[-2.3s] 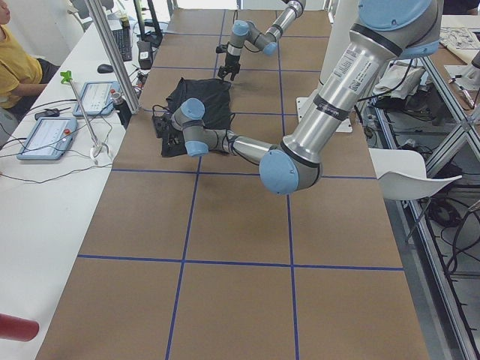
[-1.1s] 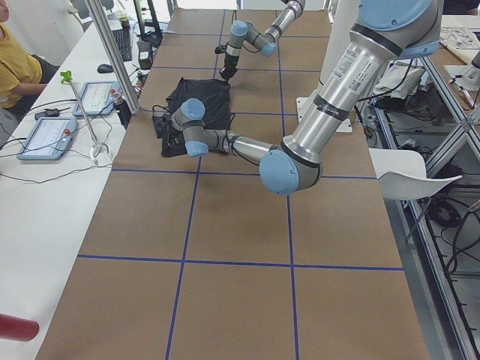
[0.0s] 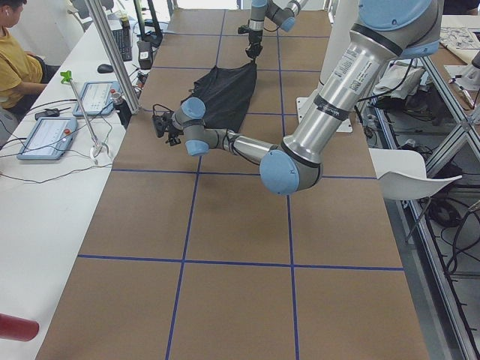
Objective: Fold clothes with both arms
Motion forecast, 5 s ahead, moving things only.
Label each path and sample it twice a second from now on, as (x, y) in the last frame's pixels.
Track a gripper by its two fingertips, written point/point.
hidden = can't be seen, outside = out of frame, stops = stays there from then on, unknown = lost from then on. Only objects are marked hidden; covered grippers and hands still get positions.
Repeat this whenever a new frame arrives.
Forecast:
black T-shirt: (221, 100) (240, 98) (242, 98) (242, 99) (241, 99) (241, 99) (240, 98) (238, 99) (230, 102) (222, 105) (215, 107)
robot's left gripper: (167, 141)/(163, 127) (172, 135)/(168, 121) (189, 123)/(185, 109) (224, 123)/(217, 110) (239, 129)/(232, 118) (239, 133)/(233, 124) (236, 130)/(235, 128) (222, 125)/(222, 125) (179, 112)/(179, 112) (166, 104)/(166, 101) (178, 113)/(177, 97)
robot's right gripper: (254, 65)/(254, 65) (292, 70)/(292, 70) (287, 72)/(296, 67) (264, 67)/(276, 63) (254, 65)/(267, 63) (253, 66)/(265, 63) (253, 66)/(265, 63) (251, 66)/(264, 64) (249, 64)/(261, 62) (245, 62)/(258, 61) (241, 61)/(253, 60)

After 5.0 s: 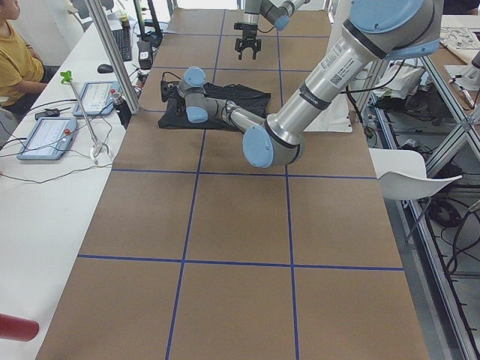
robot's left gripper: (177, 112)/(175, 96) (195, 119)/(192, 101) (199, 120)/(196, 102) (200, 120)/(197, 102) (201, 119)/(197, 101) (201, 120)/(198, 102) (201, 120)/(198, 101) (202, 120)/(198, 101) (223, 119)/(217, 102) (251, 128)/(244, 113) (257, 128)/(251, 116)
robot's right gripper: (241, 61)/(253, 60) (248, 74)/(259, 73) (262, 93)/(272, 90) (255, 94)/(264, 91) (253, 93)/(261, 90) (254, 93)/(262, 90) (256, 94)/(260, 92) (258, 92)/(258, 92) stops

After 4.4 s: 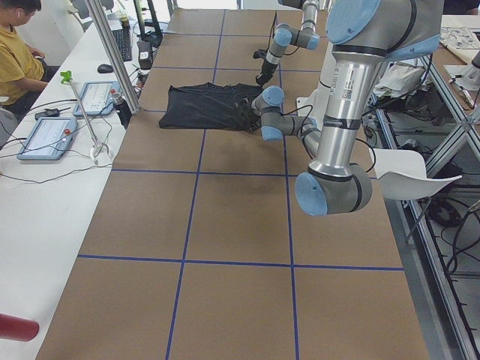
black T-shirt: (215, 107) (215, 107) (215, 107) (216, 108) (222, 107) (222, 106) (217, 105) (211, 105) (205, 107) stops
robot's left gripper: (248, 126)/(241, 111) (256, 128)/(250, 116) (259, 125)/(255, 119) (261, 121)/(261, 121) (268, 118)/(268, 117) (270, 102)/(270, 102) (235, 98)/(234, 98) (196, 109)/(196, 108) (169, 123)/(165, 111) (171, 117)/(166, 100) (182, 112)/(176, 94)
robot's right gripper: (258, 89)/(259, 89) (258, 89)/(259, 89) (258, 89)/(259, 89) (258, 88)/(259, 88) (262, 83)/(263, 83) (267, 72)/(268, 72) (244, 67)/(245, 67) (211, 74)/(212, 74) (180, 76)/(187, 75) (180, 78)/(193, 75) (190, 82)/(202, 79)

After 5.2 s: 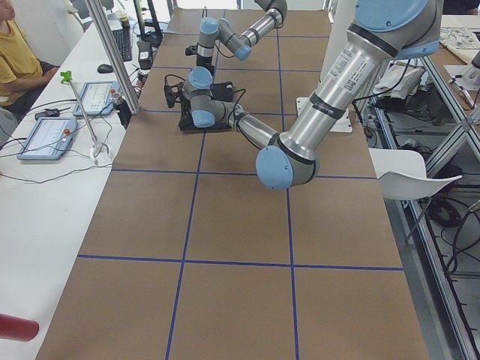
robot's left gripper: (184, 115)/(180, 97) (186, 124)/(182, 106) (186, 126)/(182, 108) (186, 127)/(182, 108) (185, 127)/(181, 109) (185, 128)/(181, 109) (184, 130)/(180, 111) (183, 131)/(179, 112) stops
robot's right gripper: (194, 88)/(206, 85) (205, 97)/(209, 95) (208, 99)/(208, 99) (198, 102)/(198, 102) (190, 105)/(190, 105) (177, 99)/(177, 99) (185, 105)/(185, 105) (202, 110)/(202, 110) (199, 109)/(199, 109) (190, 110)/(190, 110) (180, 105)/(180, 105)

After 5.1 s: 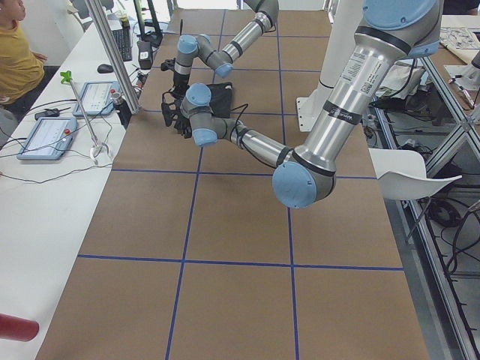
robot's left gripper: (183, 134)/(179, 115) (182, 134)/(179, 114) (179, 156)/(182, 136) (178, 192)/(189, 173) (194, 233)/(208, 212) (204, 250)/(216, 227) (214, 251)/(222, 226) (217, 253)/(225, 228) (217, 251)/(225, 226) (219, 243)/(227, 218) (219, 239)/(227, 214)
robot's right gripper: (177, 103)/(177, 103) (174, 86)/(174, 86) (188, 63)/(188, 63) (206, 34)/(206, 34) (233, 21)/(233, 18) (245, 16)/(246, 10) stops

